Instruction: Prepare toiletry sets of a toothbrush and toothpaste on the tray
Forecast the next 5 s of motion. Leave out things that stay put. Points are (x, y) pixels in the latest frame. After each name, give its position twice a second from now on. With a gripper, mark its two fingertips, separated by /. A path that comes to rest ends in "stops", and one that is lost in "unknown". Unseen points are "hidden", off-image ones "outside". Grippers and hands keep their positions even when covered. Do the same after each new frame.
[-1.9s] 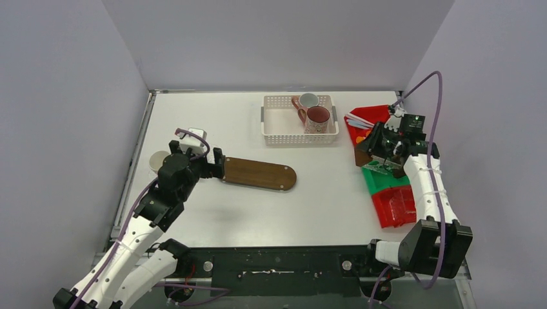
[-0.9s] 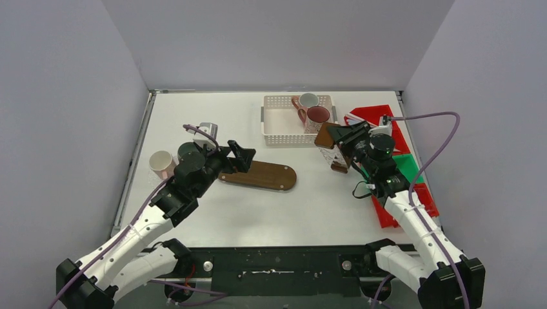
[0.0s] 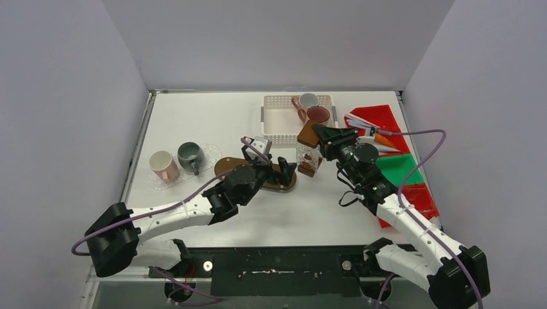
clear acrylic holder with wooden ends: (309, 150) (304, 151) (301, 153) (298, 154) (295, 154) (272, 154) (250, 165) (250, 165) (250, 165) (250, 162) (250, 159)
robot's left gripper: (273, 155)/(295, 163) (279, 152)/(300, 160) (283, 151)/(300, 157) (290, 151)/(295, 153) (284, 153)/(289, 155) (263, 136)/(263, 136) (253, 144)/(259, 143) (237, 152)/(248, 147) (241, 159)/(249, 155) (252, 155)/(252, 154) (252, 152)/(252, 152)
robot's right gripper: (314, 127)/(314, 130) (310, 128)/(310, 131) (306, 131)/(306, 134) (305, 130)/(304, 133) (308, 126)/(305, 140) (326, 122)/(326, 138) (316, 134)/(328, 145) (314, 145)/(330, 151) (311, 145)/(327, 149) (308, 146)/(323, 149) (307, 148)/(323, 149)

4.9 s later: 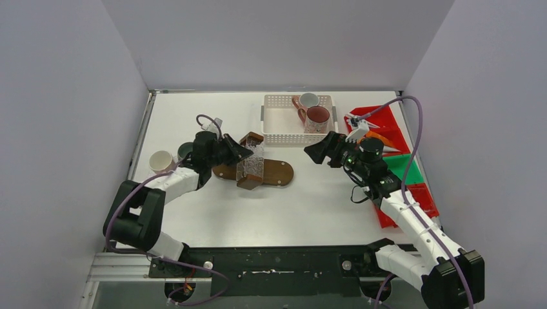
clear acrylic holder with wooden ends: (250, 160) (250, 151) (254, 150) (261, 153) (261, 154) (261, 156) (263, 159) (266, 162) (267, 168) (267, 163) (266, 158)
robot's left gripper: (252, 152)/(252, 152) (256, 147)/(256, 147) (259, 155)/(259, 155) (267, 166)/(267, 166) (269, 165)/(269, 165) (272, 167)/(272, 167) (268, 166)/(270, 171) (259, 155)/(270, 176) (240, 131)/(259, 146) (243, 141)/(260, 145) (249, 154)/(257, 154)
robot's right gripper: (307, 148)/(323, 150) (306, 141)/(323, 140) (294, 139)/(310, 136) (282, 147)/(295, 144) (280, 153)/(288, 149) (276, 156)/(280, 152) (273, 159)/(276, 155) (274, 163)/(277, 155) (277, 168)/(279, 154) (277, 166)/(279, 150) (276, 165)/(278, 148)

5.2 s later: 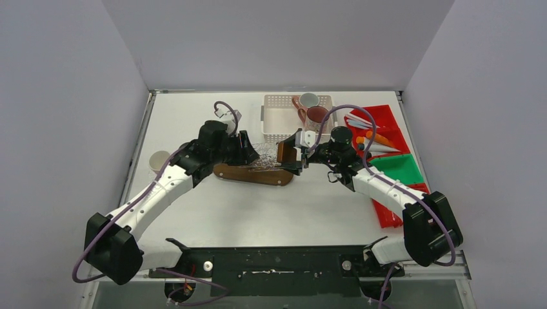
clear acrylic holder with wooden ends: (266, 156) (265, 156) (265, 154) (264, 152) (265, 150) (263, 145) (249, 127) (213, 113) (184, 122) (176, 133) (174, 140)
robot's left gripper: (250, 156)/(258, 156) (254, 158)/(260, 157) (257, 154)/(261, 153) (258, 152)/(259, 152) (257, 148)/(259, 147) (253, 146)/(254, 145) (237, 130)/(239, 129) (203, 108)/(204, 107) (173, 124)/(175, 123) (168, 139)/(169, 137) (167, 144)/(169, 143)
robot's right gripper: (275, 164)/(277, 148) (275, 165)/(276, 148) (274, 162)/(275, 146) (273, 161)/(275, 145) (276, 159)/(278, 142) (278, 163)/(283, 137) (288, 153)/(300, 126) (307, 152)/(326, 126) (322, 161)/(344, 141) stops

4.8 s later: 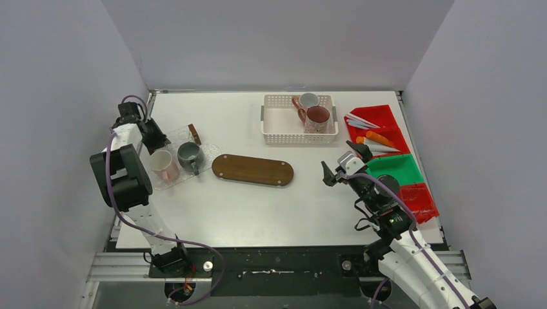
robot's left gripper: (168, 144)/(169, 143) (168, 142)/(169, 141) (169, 140)/(170, 139) (169, 141)/(170, 140) (168, 142)/(170, 141) (162, 144)/(172, 136) (163, 144)/(175, 134) (164, 143)/(178, 131) (156, 138)/(175, 124) (172, 124)/(195, 116) (191, 130)/(218, 129)
robot's right gripper: (323, 160)/(346, 142) (322, 161)/(344, 143) (321, 162)/(343, 143) (321, 162)/(344, 143) (321, 162)/(344, 143) (321, 162)/(344, 143) (322, 161)/(345, 142) (322, 162)/(344, 142) (325, 158)/(350, 141) (339, 133)/(367, 130) (357, 135)/(382, 143)

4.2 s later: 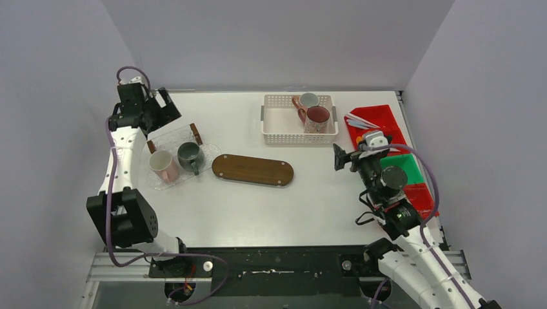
robot's left gripper: (158, 126)/(179, 114) (187, 126)/(213, 123) (194, 138)/(220, 138) (193, 144)/(220, 144) stops
robot's right gripper: (335, 143)/(363, 135) (348, 140)/(375, 142) (366, 134)/(386, 148) (373, 131)/(386, 146) (371, 129)/(381, 143) (374, 132)/(377, 137) (378, 136)/(378, 136) (376, 136)/(379, 140) (374, 135)/(378, 140) (375, 136)/(377, 138) (375, 139)/(375, 139)

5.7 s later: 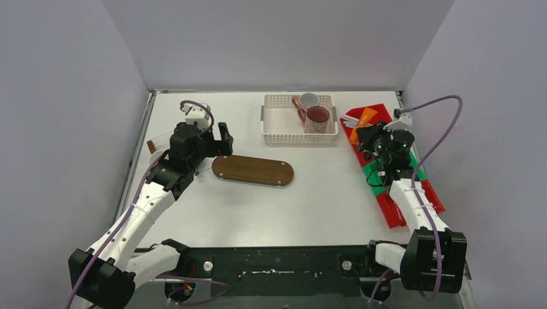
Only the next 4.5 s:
orange toothpaste tube: (362, 125) (323, 123) (302, 131) (283, 139) (270, 144) (270, 143) (263, 137) (230, 126) (193, 124) (177, 123)
robot's left gripper: (206, 137)/(231, 138) (215, 128)/(238, 128) (235, 122)/(252, 123) (254, 122)/(265, 121) (263, 124)/(267, 123) (267, 126)/(267, 126) (260, 119)/(260, 119) (223, 111)/(223, 111) (183, 108)/(183, 108) (168, 107)/(169, 107)
robot's right gripper: (360, 130)/(360, 130) (323, 132)/(323, 132) (290, 147)/(290, 147) (279, 152)/(279, 152) (276, 154)/(276, 154) (276, 154)/(276, 153) (278, 156)/(280, 148) (295, 146)/(308, 129) (326, 138)/(351, 126) (346, 142)/(375, 137)

